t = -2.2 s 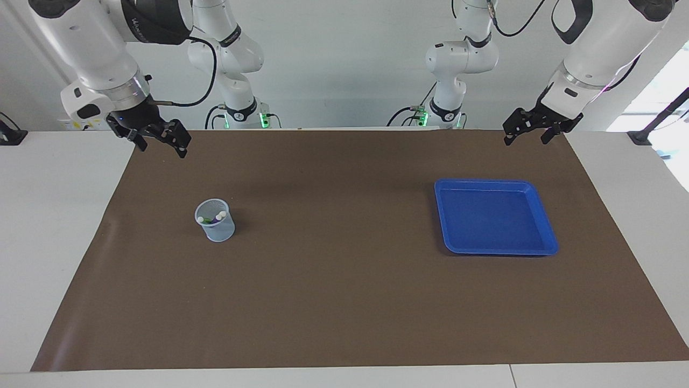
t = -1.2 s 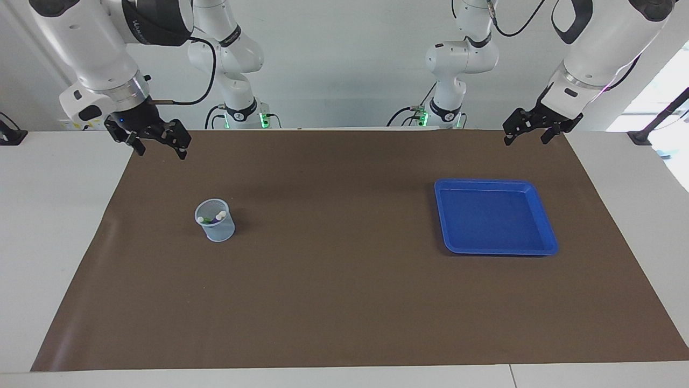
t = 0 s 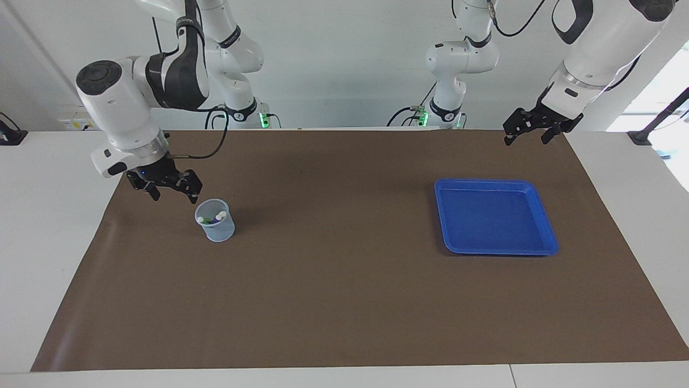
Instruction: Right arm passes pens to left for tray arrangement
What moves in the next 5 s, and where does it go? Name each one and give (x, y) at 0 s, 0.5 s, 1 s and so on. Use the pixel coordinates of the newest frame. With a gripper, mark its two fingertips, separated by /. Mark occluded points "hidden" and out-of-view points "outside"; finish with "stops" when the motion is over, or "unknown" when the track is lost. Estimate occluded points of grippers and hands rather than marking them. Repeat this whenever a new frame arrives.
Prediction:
green pen: (211, 224) (211, 224) (211, 224) (211, 224) (206, 214) (202, 192) (237, 176) (313, 170) (370, 172) (403, 171) (415, 165)
robot's left gripper: (512, 143)/(546, 140) (515, 143)/(549, 140) (515, 143)/(547, 141) (511, 147)/(537, 146) (509, 147)/(532, 145) (492, 149)/(506, 151) (476, 151)/(480, 154) (468, 154)/(463, 155) (439, 157)/(435, 155) (437, 169)/(425, 161) (438, 177)/(424, 169)
robot's right gripper: (170, 211)/(203, 213) (181, 220)/(212, 220) (190, 223)/(206, 223) (198, 224)/(204, 224) (192, 213)/(198, 213) (179, 186)/(186, 186) (215, 176)/(221, 176) (293, 169)/(297, 171) (352, 170)/(353, 174) (383, 169)/(385, 174) (397, 161)/(398, 165)

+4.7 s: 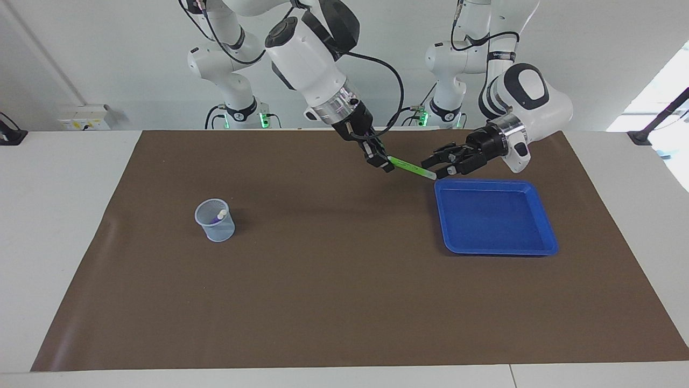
green pen: (411, 168) (417, 163) (418, 164) (419, 164) (419, 165) (420, 166) (421, 168) (429, 179) (461, 195) (474, 200) (469, 209)
robot's left gripper: (439, 175)/(424, 166) (434, 177)/(422, 169) (430, 176)/(422, 171) (429, 175)/(423, 171) (427, 175)/(424, 172) (428, 175)/(425, 173) (428, 177)/(426, 175) (435, 186)/(436, 185) (466, 203)/(470, 201) (471, 211)/(477, 211) (469, 218)/(475, 217)
robot's right gripper: (390, 165)/(391, 170) (397, 162)/(398, 166) (398, 162)/(400, 167) (398, 163)/(400, 167) (398, 163)/(400, 168) (389, 160)/(395, 176) (353, 168)/(366, 188) (284, 166)/(307, 181) (224, 164)/(256, 175) (184, 157)/(221, 164) (168, 143)/(207, 148)

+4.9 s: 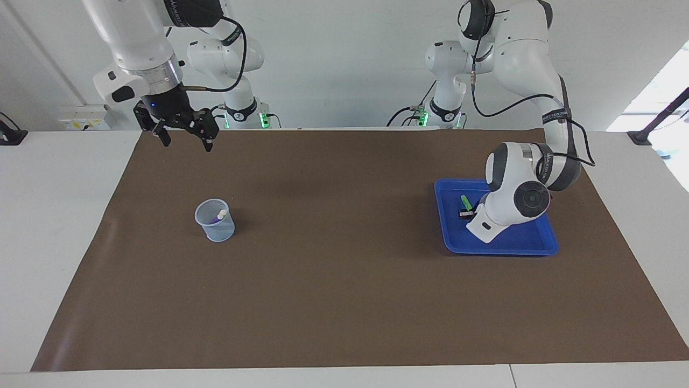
yellow pen: (217, 222) (217, 222) (217, 222) (217, 222) (217, 222) (217, 222) (217, 222) (217, 222) (216, 221) (205, 209) (211, 188)
robot's left gripper: (469, 218)/(475, 217) (469, 218)/(475, 218) (466, 219)/(485, 218) (462, 220)/(492, 218) (468, 211)/(498, 209) (465, 190)/(493, 186) (457, 166)/(479, 162) (462, 158)/(478, 155) (465, 154)/(476, 152) stops
robot's right gripper: (171, 144)/(209, 149) (168, 144)/(206, 149) (164, 177)/(202, 184) (196, 196)/(228, 208) (213, 202)/(241, 217) (213, 205)/(235, 216) (215, 208)/(230, 216) (217, 210)/(230, 217) (219, 212)/(224, 215) (202, 203)/(207, 206) (201, 179)/(207, 183)

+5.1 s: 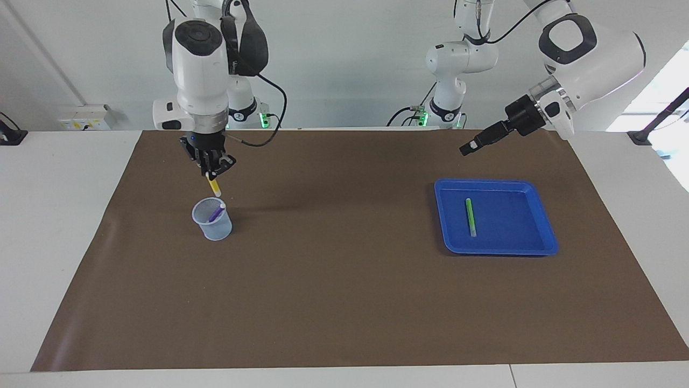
yellow pen: (214, 185) (258, 180) (313, 174) (359, 166) (396, 170) (412, 161) (417, 160) stops
robot's left gripper: (464, 152)/(471, 150) (458, 151)/(459, 148) (449, 154)/(444, 148) (432, 160)/(422, 151) (410, 162)/(402, 152) (414, 168)/(405, 158) (422, 169)/(413, 159) (423, 168)/(415, 160) (418, 166)/(416, 163) stops
robot's right gripper: (206, 176)/(211, 179) (252, 166)/(256, 169) (308, 159)/(309, 162) (360, 153)/(360, 157) (385, 157)/(386, 161) (395, 149)/(396, 153) (398, 147)/(399, 152) (398, 148)/(399, 152) (398, 148)/(399, 152) (391, 145)/(393, 157) (346, 152)/(354, 172)

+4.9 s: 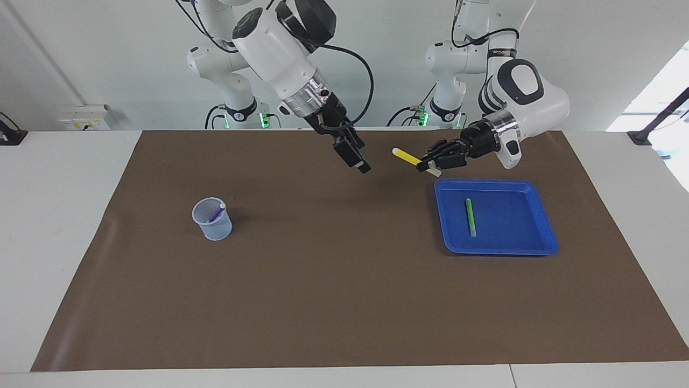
yellow pen: (417, 163) (422, 169) (463, 182) (498, 196) (500, 202) (498, 206) (503, 208) (513, 208) hidden (530, 209) (530, 209)
robot's left gripper: (420, 168)/(417, 166) (428, 176)/(429, 175) (470, 185)/(474, 184) (498, 200)/(503, 199) (496, 212)/(502, 211) (496, 213)/(501, 212) (489, 214)/(510, 212) (487, 214)/(514, 211) (490, 214)/(517, 211) (495, 208)/(523, 205) (494, 190)/(520, 184)
robot's right gripper: (362, 148)/(368, 170) (288, 161)/(308, 173) (211, 170)/(242, 177) (174, 167)/(209, 174) (181, 186)/(217, 189) (204, 200)/(238, 200) (204, 203)/(235, 202) (207, 207)/(230, 207) (209, 210)/(228, 210) (214, 210)/(221, 210) (209, 208)/(216, 208)

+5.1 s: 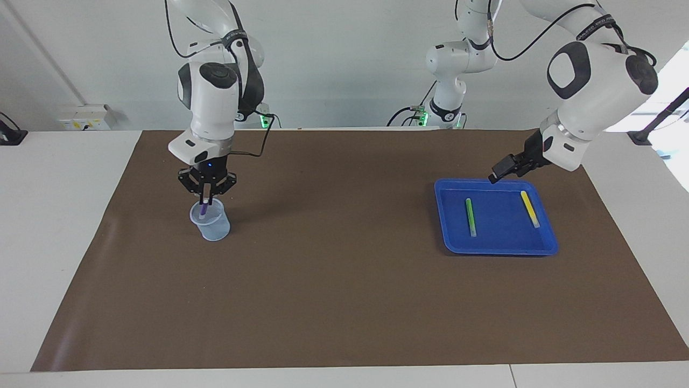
purple pen: (203, 210) (200, 185) (266, 179) (347, 178) (376, 177) (421, 168) stops
robot's left gripper: (493, 182)/(518, 176) (481, 162)/(494, 157) (470, 156)/(468, 149) (458, 158)/(448, 147) (422, 166)/(410, 155) (415, 171)/(404, 160) (423, 172)/(412, 162) (422, 172)/(415, 166) stops
robot's right gripper: (203, 203)/(210, 204) (199, 173)/(206, 174) (250, 171)/(255, 173) (326, 168)/(328, 171) (379, 164)/(380, 168) (401, 159)/(403, 163) (404, 158)/(405, 162) (404, 158)/(405, 162) (404, 158)/(405, 162) (403, 158)/(404, 163) (376, 163)/(381, 183)

